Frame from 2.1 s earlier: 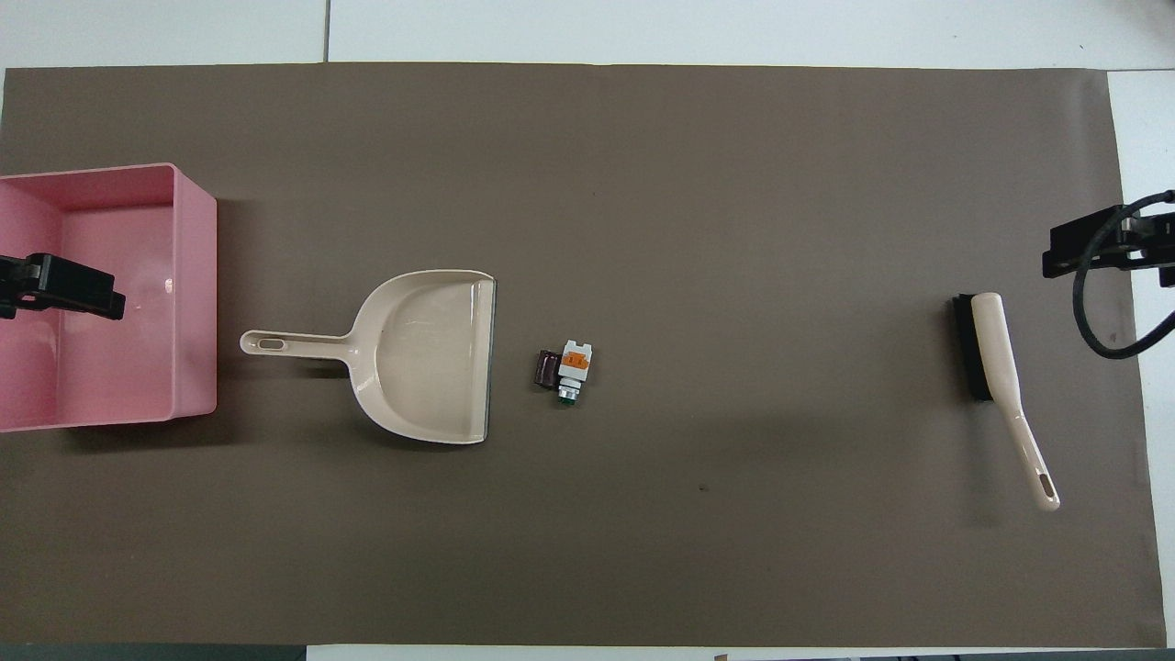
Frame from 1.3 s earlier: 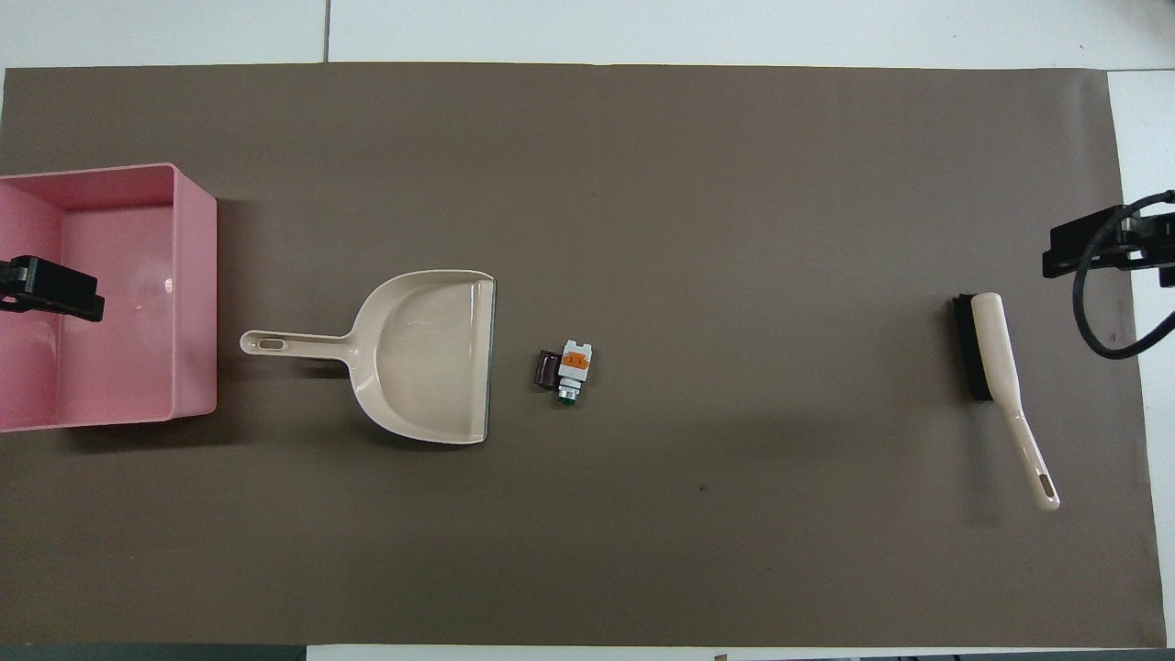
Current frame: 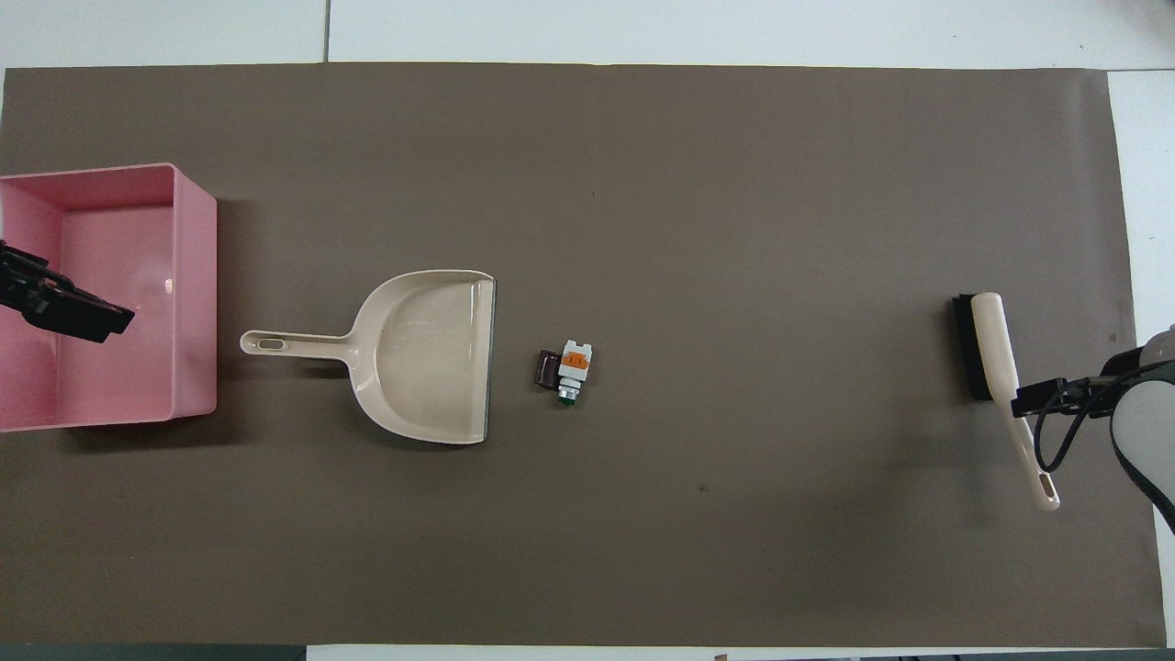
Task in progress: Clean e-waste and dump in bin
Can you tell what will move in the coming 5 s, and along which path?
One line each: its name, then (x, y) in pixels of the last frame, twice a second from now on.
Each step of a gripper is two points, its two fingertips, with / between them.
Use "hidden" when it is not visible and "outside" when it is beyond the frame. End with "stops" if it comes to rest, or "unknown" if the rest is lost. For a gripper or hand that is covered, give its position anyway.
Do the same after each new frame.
beige dustpan: (404, 354) (404, 354) (404, 354) (404, 354) (404, 354) (402, 346) (411, 354) (431, 365) stops
beige hand brush with black bristles: (999, 378) (999, 378) (999, 378) (1004, 382) (996, 369) (893, 364) (778, 384) (696, 398) (655, 403) (603, 406) (537, 393)
robot's left gripper: (113, 317)/(31, 269) (195, 339)/(157, 266) (273, 362)/(256, 294) (302, 384)/(294, 323) (329, 388)/(322, 331) (328, 362)/(325, 339) (331, 367)/(328, 342) (355, 372)/(355, 348) stops
robot's right gripper: (1093, 408)/(1020, 407) (1062, 433)/(996, 433) (1048, 441)/(999, 441) (1028, 445)/(1009, 445) (1021, 434)/(1001, 434) (913, 437)/(890, 436) (791, 462)/(769, 460) (705, 469)/(685, 468) (664, 473)/(644, 472) (612, 475)/(593, 475) (505, 495)/(486, 496)

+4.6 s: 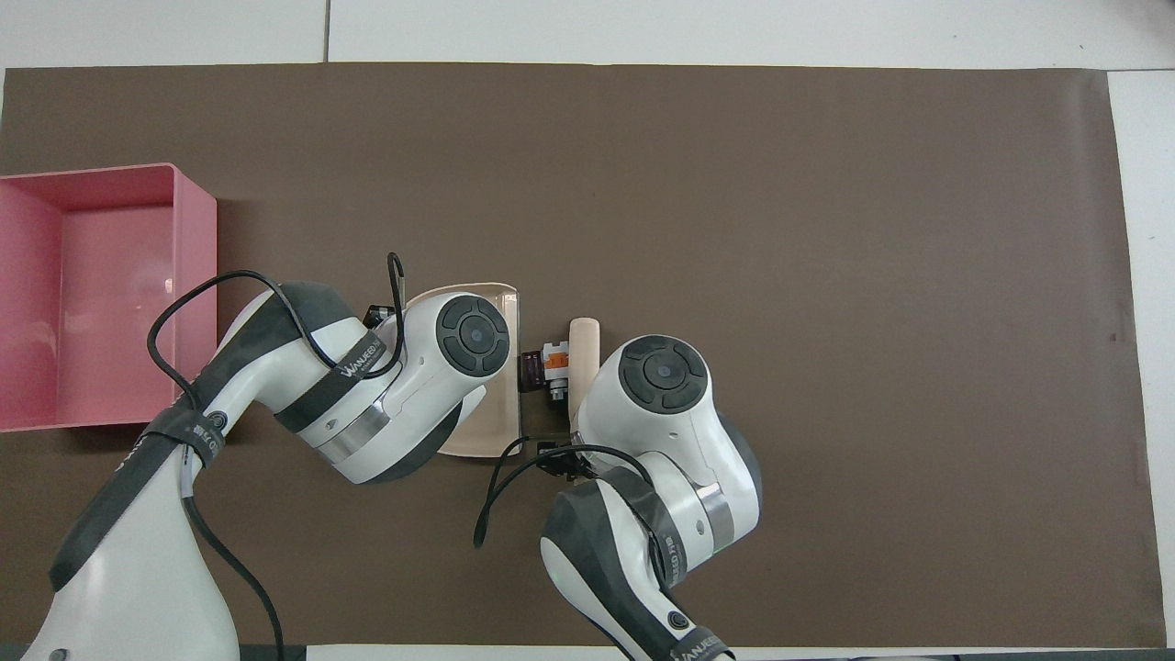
beige dustpan: (433, 369) (433, 369) (433, 363) (408, 348) (317, 320) (128, 285) (30, 284) (3, 290) (6, 292) hidden (9, 316)
beige hand brush with black bristles: (584, 404) (524, 389) (551, 395) (717, 375) (917, 340) (980, 337) (985, 350) (985, 360) stops
white push-button switch: (556, 371) hidden hidden (411, 351) (339, 332) (154, 301) hidden hidden (89, 320) (150, 344) (149, 345)
black cylindrical capacitor: (531, 371) hidden hidden (376, 325) (299, 309) (113, 279) hidden hidden (65, 319) (127, 362) (110, 373)
robot's left gripper: (356, 377)/(356, 353) (356, 377)/(356, 353) (356, 373)/(356, 350) (347, 362)/(347, 339) (236, 343)/(235, 317) (17, 309)/(15, 279) outside outside outside outside outside
robot's right gripper: (587, 473)/(568, 472) (495, 498)/(476, 499) (514, 497)/(494, 498) (729, 463)/(706, 462) (942, 415)/(917, 413) (1023, 410)/(1001, 410) (1010, 416)/(991, 417) (1014, 423)/(995, 424) (1018, 424)/(989, 426) (1103, 365)/(1026, 372) (1141, 299)/(1044, 293)

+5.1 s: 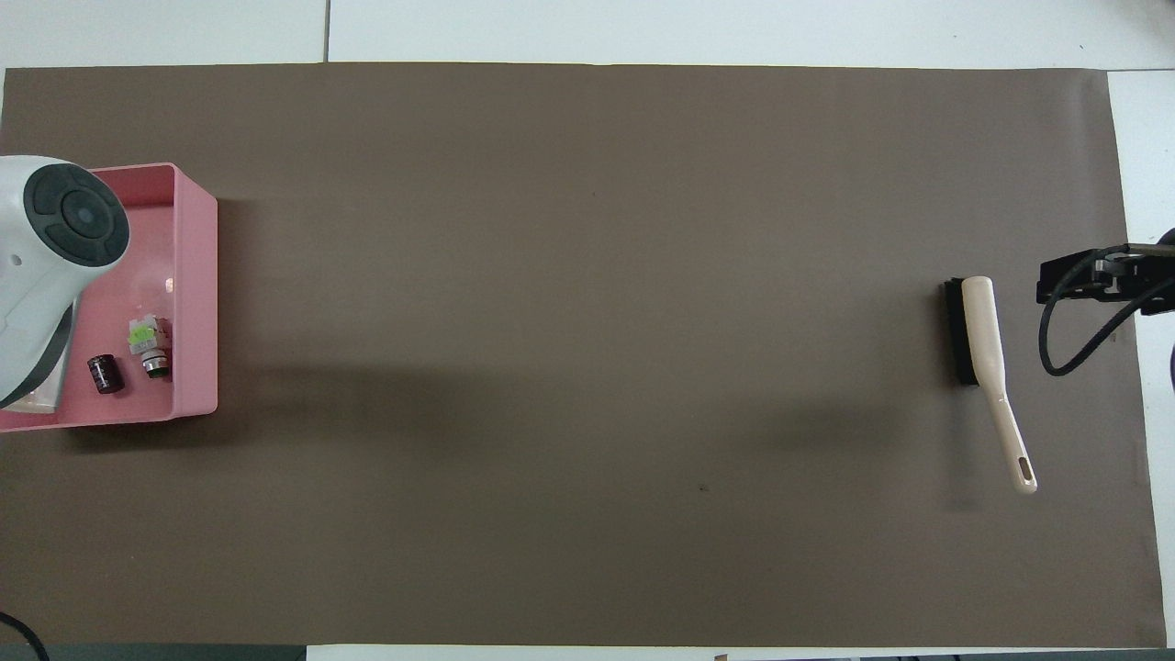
beige dustpan: (9, 316) (167, 322) (310, 349) (385, 367) (405, 369) stops
black cylindrical capacitor: (106, 375) hidden (61, 397) (59, 397) (59, 397) hidden hidden (59, 397) stops
robot's left gripper: outside (23, 308)/(31, 278) (214, 342)/(220, 315) (306, 357)/(311, 333) (331, 368)/(338, 328) (255, 386)/(232, 314) (229, 393)/(147, 372) (99, 320)/outside (34, 306)/outside (47, 306)/outside (47, 298)/outside
robot's right gripper: (1150, 301)/(1049, 290) outside/(1069, 294) (1152, 311)/(1046, 300) (1163, 299)/(1049, 297) (1147, 291)/(1034, 290) stops

